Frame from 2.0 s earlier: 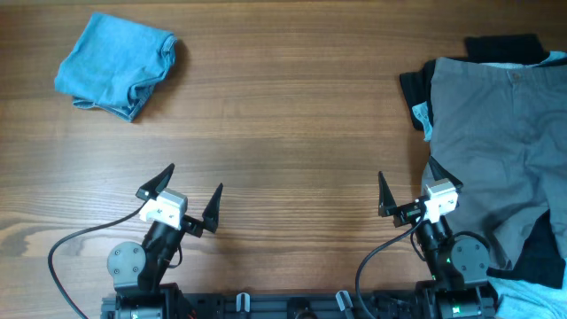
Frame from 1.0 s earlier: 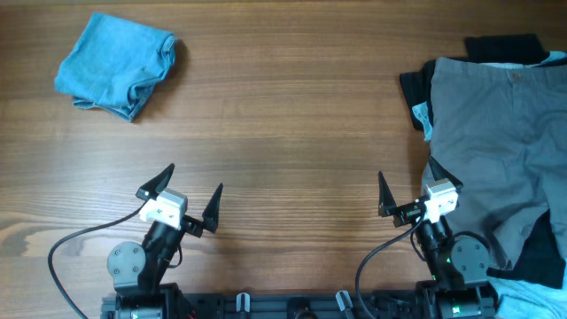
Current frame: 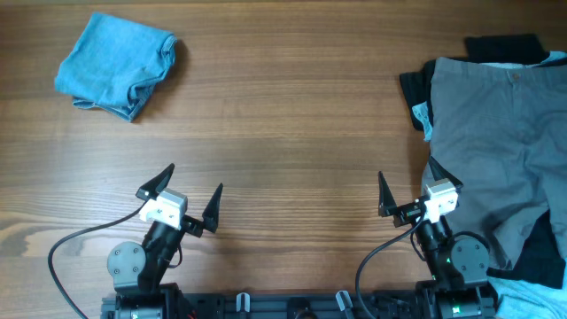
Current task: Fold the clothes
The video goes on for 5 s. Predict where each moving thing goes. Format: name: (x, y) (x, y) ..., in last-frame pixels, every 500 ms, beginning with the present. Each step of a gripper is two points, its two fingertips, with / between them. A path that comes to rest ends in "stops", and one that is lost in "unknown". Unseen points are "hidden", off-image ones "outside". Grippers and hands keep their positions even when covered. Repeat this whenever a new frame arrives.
grey shorts: (499, 159) (499, 159) (499, 159) (499, 159) (499, 159) (499, 159) (499, 159) (499, 159) (499, 159) (500, 155) (441, 150)
robot's left gripper: (175, 165)/(220, 184) (175, 165)/(220, 184) (175, 165)/(220, 184) (174, 164)/(219, 183) (173, 161)/(219, 181) (152, 131)/(199, 139) (159, 104)/(201, 98) (171, 106)/(210, 101) (172, 105)/(210, 101) (170, 102)/(209, 98) (130, 91)/(180, 87)
robot's right gripper: (381, 173)/(428, 158) (380, 173)/(428, 158) (381, 173)/(428, 158) (381, 173)/(428, 158) (372, 178)/(415, 159) (373, 154)/(415, 144) (367, 85)/(408, 84) (442, 74)/(466, 86) (441, 93)/(441, 93) (490, 45)/(490, 45) (348, 42)/(349, 41)

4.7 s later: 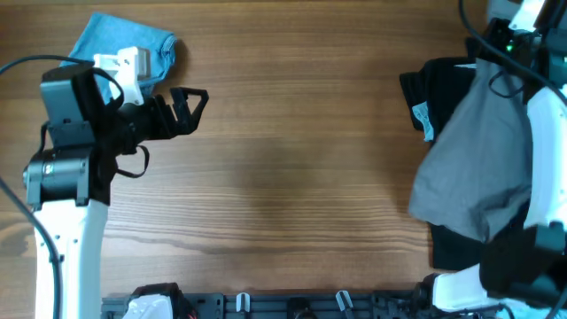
grey shorts: (496, 149) (405, 151) (332, 152) (332, 152) (332, 152) (325, 151) (294, 143) (268, 136) (251, 131) stops
robot's left gripper: (164, 98)/(205, 95) (105, 91)/(161, 84) (120, 83)/(173, 76) (219, 65)/(238, 65) (255, 103)/(273, 107) (260, 106)/(260, 106) (223, 102)/(223, 102) (164, 105)/(164, 105) (168, 103)/(184, 96) (166, 113)/(186, 105) (167, 122)/(187, 114)
robot's right gripper: (481, 30)/(482, 30) (235, 113)/(258, 94) (323, 65)/(367, 62) (381, 72)/(420, 82) (380, 82)/(419, 93) (381, 85)/(418, 96) (385, 87)/(424, 98) (385, 102)/(414, 110) (356, 107)/(378, 114) (349, 92)/(368, 96) (350, 51)/(368, 56)

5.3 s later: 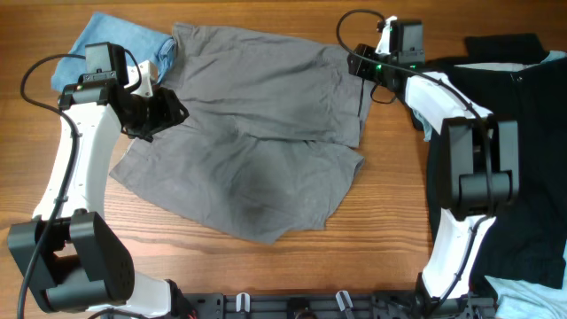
grey shorts: (251, 131) (262, 125) (262, 125) (262, 125) (264, 122) (268, 115) (269, 119) (269, 119) (267, 113) (265, 107) (265, 107)
robot's left gripper: (167, 121)/(187, 113) (164, 119)/(189, 109) (160, 126)/(184, 117) (154, 141)/(179, 131) (150, 142)/(177, 132) (148, 141)/(178, 130) stops
robot's right gripper: (350, 57)/(366, 63) (387, 35)/(398, 40) (407, 62)/(430, 76) (335, 175)/(362, 178) (323, 209)/(341, 211) (350, 157)/(355, 158) (347, 183)/(370, 187) (329, 209)/(330, 209) (292, 141)/(321, 141) (312, 177)/(333, 179) (300, 167)/(321, 170)

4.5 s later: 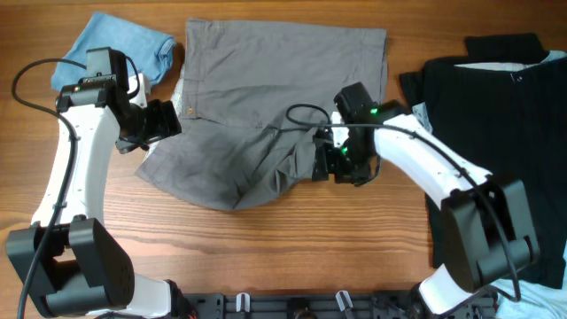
grey shorts: (265, 107) (265, 107) (265, 107) (272, 108) (284, 114) (287, 115) (283, 114) (273, 118) (264, 130) stops
robot's left gripper: (146, 139)/(179, 127) (146, 139)/(180, 127) (146, 139)/(180, 127) (146, 143)/(180, 131) (147, 163)/(181, 147) (170, 199)/(192, 185) (179, 201)/(179, 201) (142, 154)/(142, 154) (126, 161)/(126, 161) (127, 106)/(127, 106) (132, 108)/(166, 84)
robot's right gripper: (312, 177)/(333, 179) (300, 167)/(321, 170) (303, 168)/(320, 171) (335, 187)/(336, 187) (380, 191)/(380, 191) (379, 188)/(380, 188) (384, 195)/(385, 195) (391, 160)/(392, 161) (396, 146)/(397, 146) (363, 92)/(363, 92) (332, 77)/(367, 86)

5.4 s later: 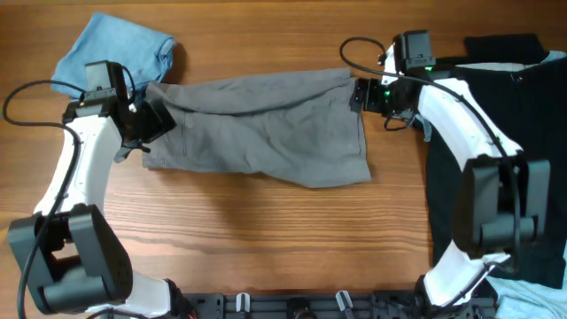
grey shorts: (262, 128) (262, 128) (269, 130) (274, 131) (273, 131) (272, 130) (271, 130) (272, 130) (252, 126) (245, 126) (267, 135)
robot's left gripper: (133, 145)/(168, 123) (162, 162)/(166, 160) (162, 167)/(174, 162) (165, 126)/(165, 126) (205, 123)/(205, 123) (191, 84)/(194, 82) (150, 127)/(168, 117) (161, 139)/(182, 131) (156, 135)/(156, 135) (209, 93)/(209, 93) (283, 136)/(319, 143)
robot's right gripper: (350, 104)/(385, 111) (351, 123)/(352, 123) (390, 96)/(417, 101) (371, 96)/(382, 99) (352, 127)/(359, 129) (353, 148)/(359, 149) (357, 134)/(371, 137) (355, 135)/(370, 138) (355, 138)/(370, 141) (355, 140)/(370, 143) (356, 142)/(371, 146)

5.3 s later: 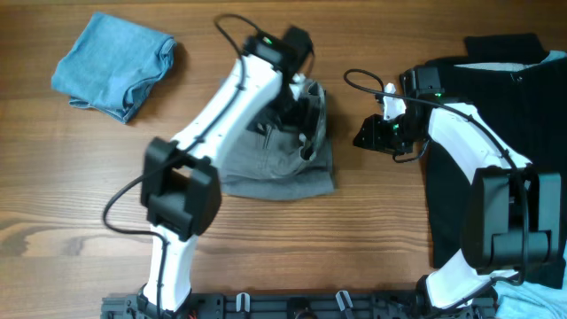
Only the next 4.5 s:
grey shorts: (276, 140) (276, 140) (276, 140) (275, 132) (274, 122) (273, 112) (273, 112) (283, 120) stops
robot's left gripper: (268, 131)/(311, 136) (204, 95)/(208, 94) (224, 132)/(224, 132) (246, 156)/(253, 154) (247, 120)/(247, 120) (216, 108)/(241, 93) (234, 144)/(234, 144) (224, 105)/(226, 104) (221, 138)/(243, 114) (248, 141)/(273, 120)
robot's right gripper: (355, 142)/(370, 145) (332, 117)/(333, 117) (286, 168)/(286, 168) (305, 160)/(306, 161) (303, 140)/(304, 140) (314, 96)/(316, 96) (314, 129)/(314, 129) (314, 174)/(314, 175) (329, 133)/(330, 133) (321, 143)/(321, 143)

